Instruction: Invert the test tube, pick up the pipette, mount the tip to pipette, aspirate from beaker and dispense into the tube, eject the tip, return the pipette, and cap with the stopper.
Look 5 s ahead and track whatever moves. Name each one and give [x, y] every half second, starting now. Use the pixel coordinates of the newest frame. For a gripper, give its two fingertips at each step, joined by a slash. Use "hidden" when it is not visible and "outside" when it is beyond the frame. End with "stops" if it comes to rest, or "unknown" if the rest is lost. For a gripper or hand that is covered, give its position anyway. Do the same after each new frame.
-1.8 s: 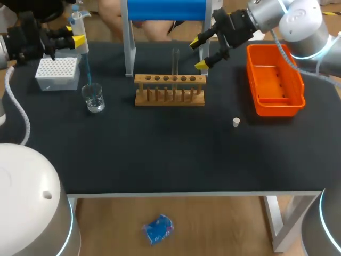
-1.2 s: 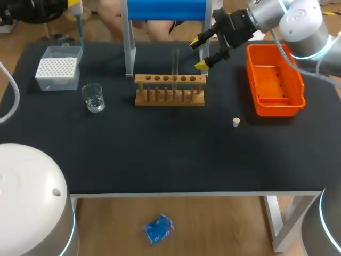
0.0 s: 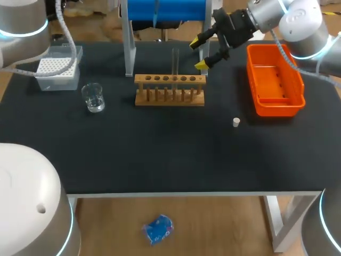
translucent blue pipette tip: [156, 13] [172, 15] [172, 15] [173, 16] [176, 20] [176, 23] [176, 26] [177, 29] [178, 29] [178, 30] [176, 32]

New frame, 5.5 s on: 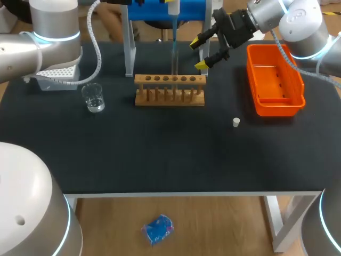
translucent blue pipette tip: [175, 34] [176, 34] [176, 32] [176, 33] [176, 35] [176, 37] [176, 39] [177, 41] [177, 42] [177, 44] [177, 46]
robot's left gripper: outside outside outside outside outside outside outside outside/[180, 0] outside/[180, 3] [179, 1]/[180, 5] [179, 3]/[180, 7]

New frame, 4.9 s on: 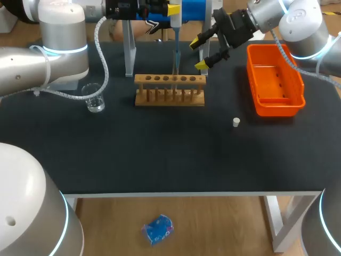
robot's right gripper: [194, 67]/[189, 50] [194, 67]/[189, 50] [194, 67]/[189, 50] [194, 67]/[189, 50] [194, 67]/[189, 50] [194, 67]/[189, 50] [194, 67]/[189, 50] [194, 67]/[189, 50] [204, 52]/[199, 35] [218, 12]/outside outside

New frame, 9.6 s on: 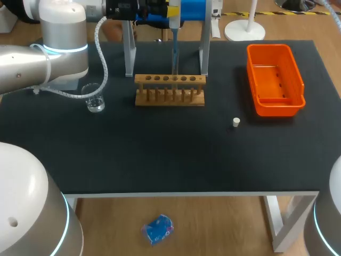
robot's right gripper: outside outside outside outside outside outside outside outside [223, 2]/outside [223, 13]/outside [221, 25]/[215, 8]

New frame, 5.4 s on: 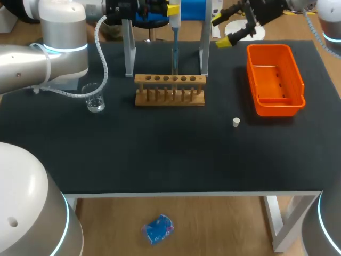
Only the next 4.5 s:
white pipette: [175, 10] [175, 10] [175, 10] [175, 10] [176, 9] [176, 6] [175, 4] [175, 2] hidden [193, 2]
translucent blue pipette tip: [176, 45] [176, 45] [176, 45] [176, 45] [176, 44] [176, 37] [176, 29] [176, 23] [179, 18] [191, 26]
robot's left gripper: [178, 3]/[179, 7] [178, 3]/[179, 7] [178, 3]/[179, 7] [178, 3]/[179, 7] [179, 1]/[180, 5] outside/[180, 1] outside outside outside outside
robot's right gripper: [215, 45]/[210, 27] [208, 62]/[203, 44] [203, 64]/[200, 46] [204, 64]/[201, 47] [204, 64]/[201, 47] [204, 64]/[201, 47] [204, 64]/[201, 47] [204, 64]/[201, 47] [204, 64]/[201, 47] [209, 56]/[204, 35]

